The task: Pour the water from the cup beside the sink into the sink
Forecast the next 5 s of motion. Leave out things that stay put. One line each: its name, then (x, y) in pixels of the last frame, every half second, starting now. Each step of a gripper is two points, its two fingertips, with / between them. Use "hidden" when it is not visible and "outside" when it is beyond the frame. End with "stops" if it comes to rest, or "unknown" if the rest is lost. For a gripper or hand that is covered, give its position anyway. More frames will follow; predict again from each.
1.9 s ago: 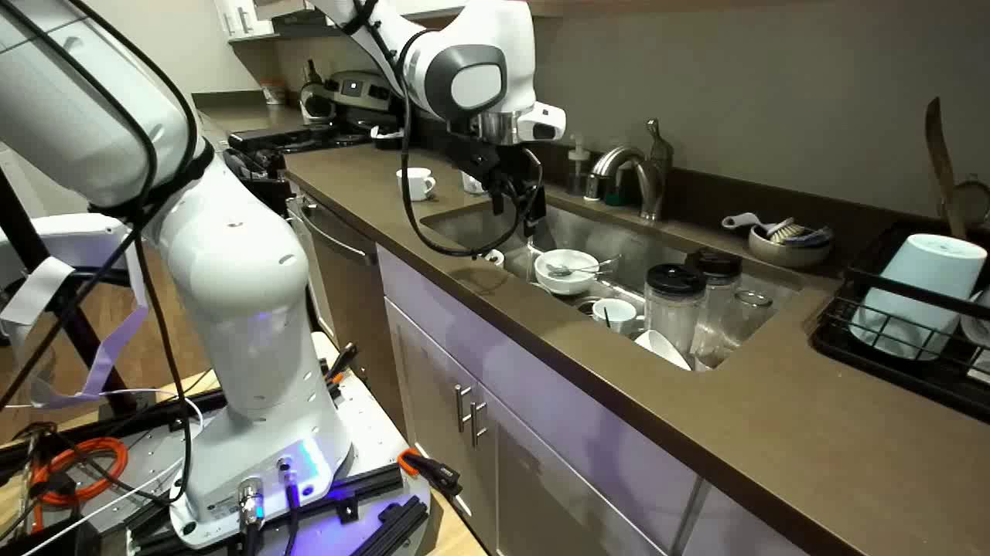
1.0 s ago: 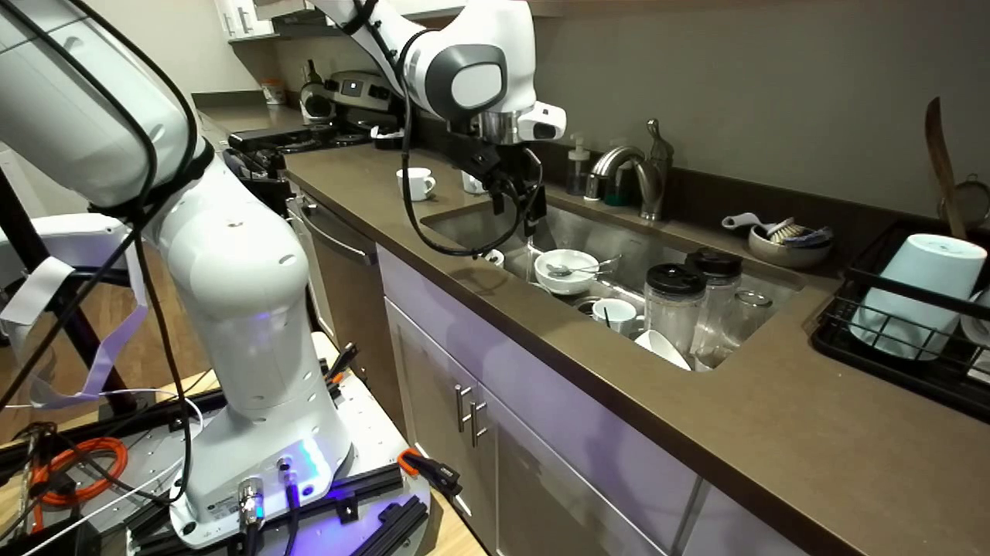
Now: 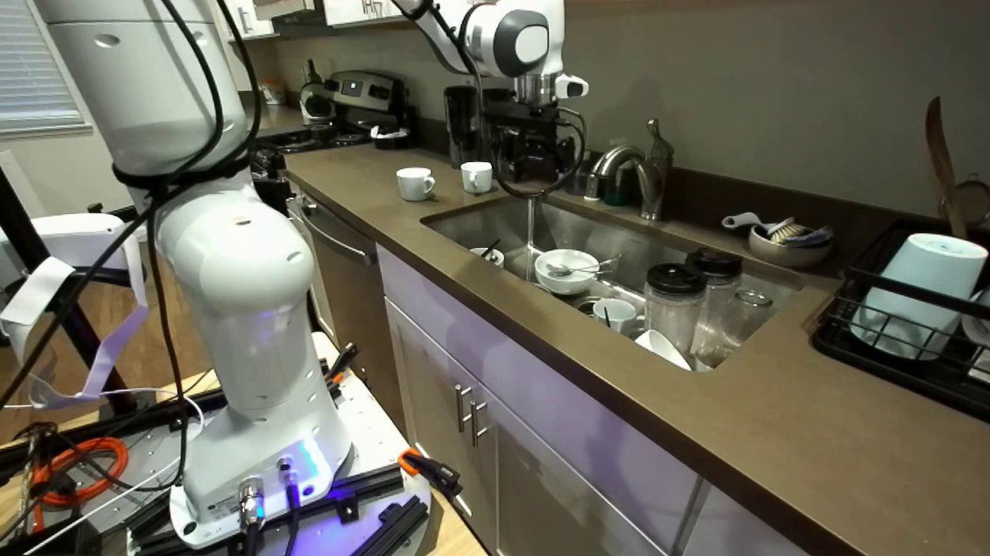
gripper: (556, 189)/(520, 182) (543, 185)/(507, 182) (540, 188)/(505, 187) (531, 187)/(497, 184) (527, 185)/(493, 183) (516, 188)/(483, 186) (505, 188)/(473, 191) (510, 179)/(479, 185) (511, 178)/(480, 183) (503, 188)/(471, 191) (494, 181)/(462, 183)

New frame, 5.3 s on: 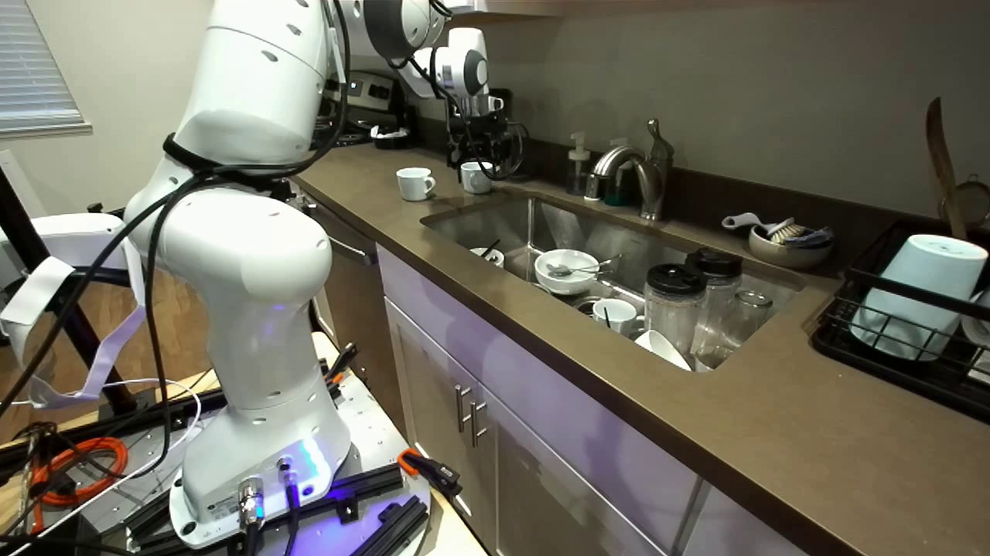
gripper: (494, 179)/(463, 182) (496, 180)/(465, 183) (496, 185)/(471, 187) (496, 186)/(474, 187) (500, 185)/(473, 187) (497, 187)/(476, 188) (490, 189)/(481, 189) (487, 189)/(482, 190) (485, 190)/(480, 191) stops

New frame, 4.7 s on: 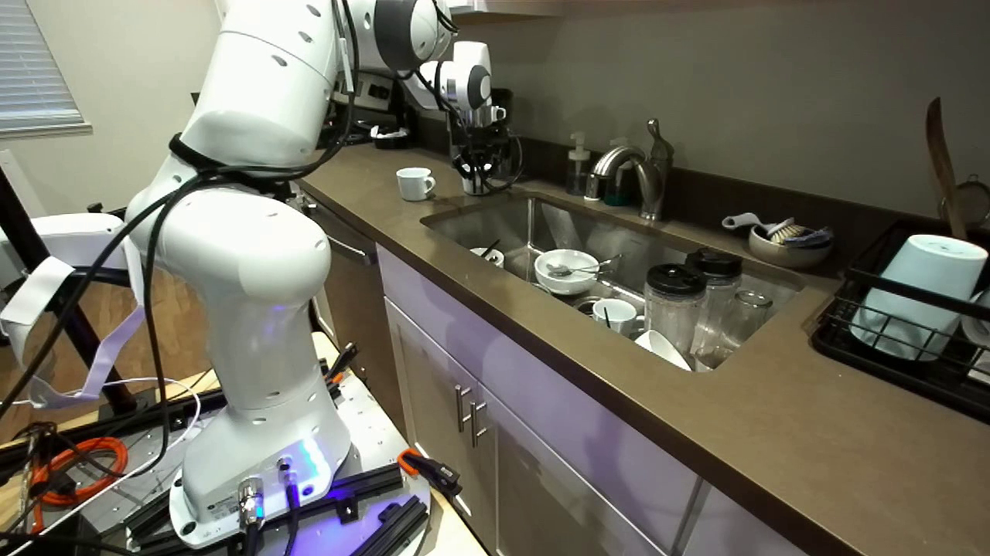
white cup: (476, 179) (471, 182) (467, 178) (464, 174) (464, 171) (468, 172) (472, 177) (480, 188) (490, 202) (504, 207) (518, 212)
gripper: (482, 191)/(477, 192) (476, 192)/(470, 193) (473, 190)/(467, 190) (469, 184)/(463, 184) (470, 180)/(464, 180) (473, 182)/(468, 183) (473, 187)/(468, 187) (487, 196)/(481, 196) (491, 212)/(484, 212) (507, 212)/(500, 214) (523, 210)/(516, 212)

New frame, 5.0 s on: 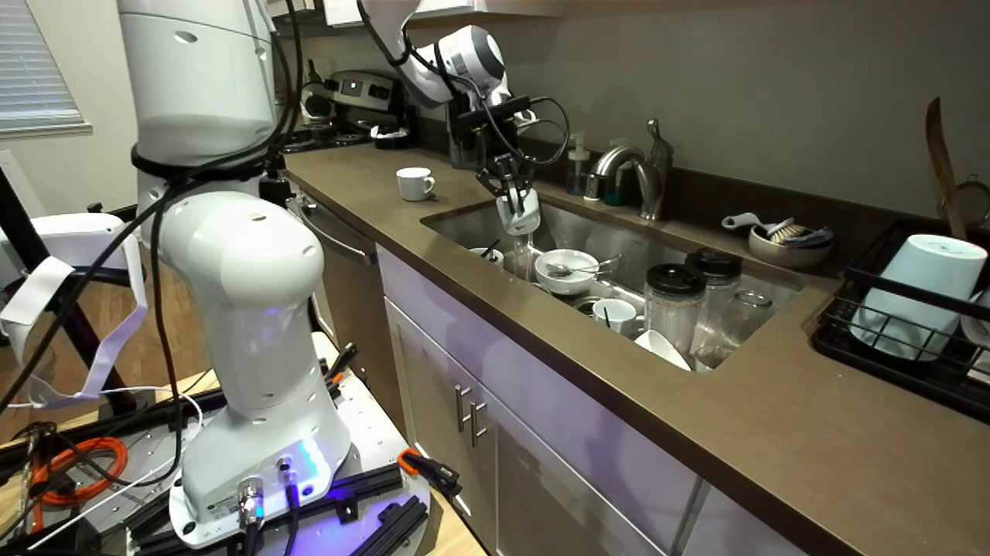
white cup: (518, 212) (534, 207) (545, 199) (550, 189) (554, 185) (555, 184) (555, 185) (555, 186) (552, 188) (545, 190) (534, 188)
gripper: (523, 210)/(516, 212) (542, 201)/(536, 204) (551, 187)/(544, 191) (553, 171)/(546, 176) (555, 163)/(549, 168) (557, 160)/(551, 165) (557, 160)/(551, 165) (557, 160)/(550, 165) (557, 175)/(551, 180) (550, 189)/(544, 193) (547, 188)/(542, 191)

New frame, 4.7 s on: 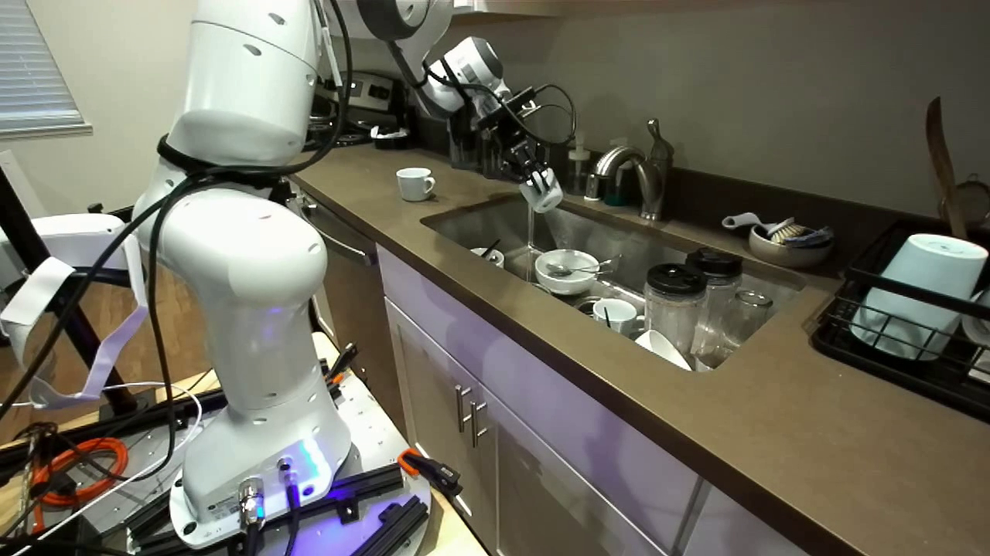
white cup: (541, 191) (528, 186) (514, 180) (502, 175) (495, 170) (487, 168) (478, 170) (474, 171) (473, 174) stops
gripper: (549, 188)/(543, 192) (542, 189)/(537, 192) (526, 190)/(521, 192) (506, 182)/(501, 185) (501, 175)/(495, 177) (496, 178)/(490, 180) (484, 181)/(478, 182) (481, 179)/(475, 180) (483, 189)/(478, 190) (482, 194)/(477, 194) (483, 189)/(470, 189)

